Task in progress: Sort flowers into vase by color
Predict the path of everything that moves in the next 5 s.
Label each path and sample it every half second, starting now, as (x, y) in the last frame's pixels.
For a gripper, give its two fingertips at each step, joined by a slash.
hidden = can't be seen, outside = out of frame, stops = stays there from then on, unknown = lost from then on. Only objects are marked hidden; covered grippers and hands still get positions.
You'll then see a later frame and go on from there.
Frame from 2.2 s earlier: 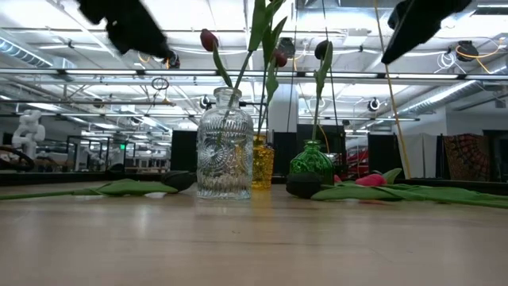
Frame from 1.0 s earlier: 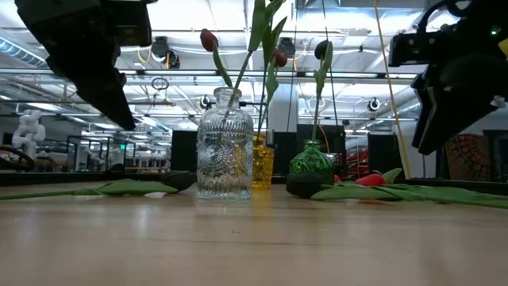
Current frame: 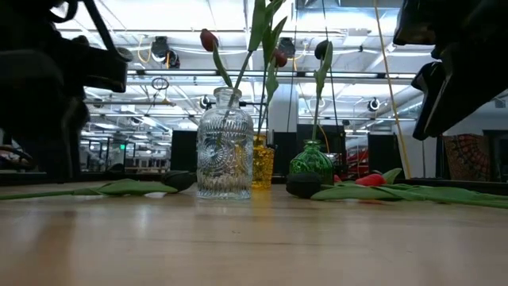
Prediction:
black tulip: (127, 188) (127, 188) (131, 189) (133, 170) (137, 80) hidden hidden hidden hidden hidden (315, 13)
robot's left gripper: (80, 176)/(71, 180) (82, 184)/(73, 191) (81, 194)/(78, 197) (83, 188)/(83, 188) (98, 88)/(98, 88) outside outside outside outside outside outside
robot's right gripper: (428, 135)/(417, 138) (427, 134)/(416, 137) (427, 133)/(415, 137) (427, 133)/(415, 137) (425, 133)/(413, 136) (390, 63)/(380, 76) outside outside outside outside outside

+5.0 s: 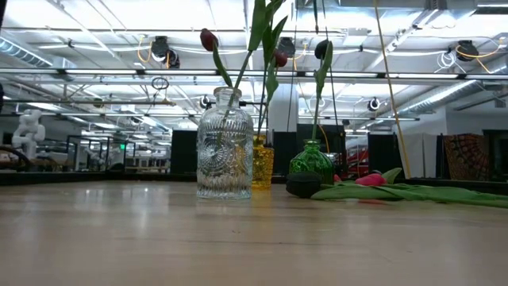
black tulip: (315, 13) hidden hidden hidden (310, 21) (320, 18) (319, 23) (311, 31) (306, 34) (294, 38) (289, 40)
robot's right gripper: outside outside outside outside outside outside outside (305, 14)/(305, 14) (301, 20)/(301, 20) (291, 32)/(291, 32) (286, 46)/(286, 46)

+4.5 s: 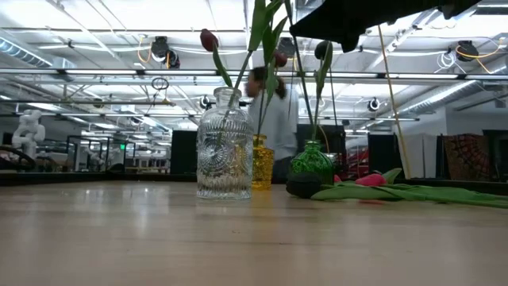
black tulip: (294, 38) (289, 40) (283, 41) (289, 45) (275, 68) stops
black tulip: (373, 192) (373, 192) (373, 192) (373, 192) (373, 192) (373, 192) (373, 192) (373, 192) (378, 180) (405, 119) (431, 58)
robot's right gripper: (291, 32)/(291, 32) (286, 46)/(286, 46) (290, 66)/(290, 66) (289, 66)/(290, 69) (294, 57)/(298, 63) (322, 35)/(323, 44) (389, 82)/(387, 92) (429, 168)/(424, 170) (428, 198)/(421, 197) (429, 203)/(429, 203) (431, 67)/(430, 67)

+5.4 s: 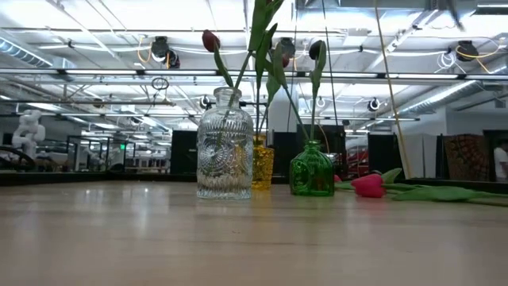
black tulip: (452, 10) hidden hidden hidden hidden hidden hidden hidden hidden hidden (336, 30)

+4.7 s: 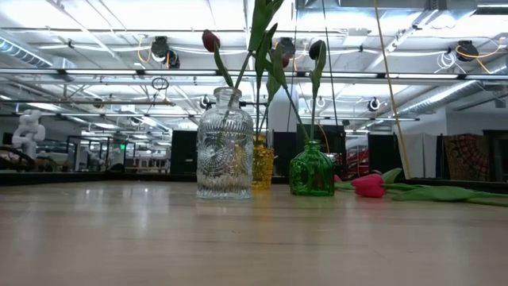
black tulip: hidden (336, 30) (336, 38) (332, 44) (328, 48) (326, 52) (330, 55) (346, 59) (353, 59) stops
robot's right gripper: outside outside (333, 27)/(333, 27) (324, 36)/(324, 36) (322, 43)/(322, 43) (318, 53)/(318, 54) (316, 62)/(317, 68) (322, 62)/(324, 77) (356, 58)/(352, 77) (381, 99)/(377, 113) (384, 144)/(389, 148)

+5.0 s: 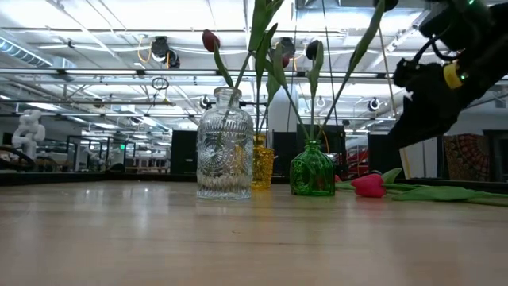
pink tulip: (378, 182) (378, 182) (377, 177) (373, 151) (370, 125) (370, 93) (381, 49) hidden hidden hidden hidden
robot's right gripper: (384, 144)/(389, 148) (393, 171)/(398, 173) (383, 186)/(388, 186) (383, 192)/(387, 191) (376, 174)/(377, 174) (373, 97)/(373, 97) (378, 34)/(378, 34) outside outside outside outside

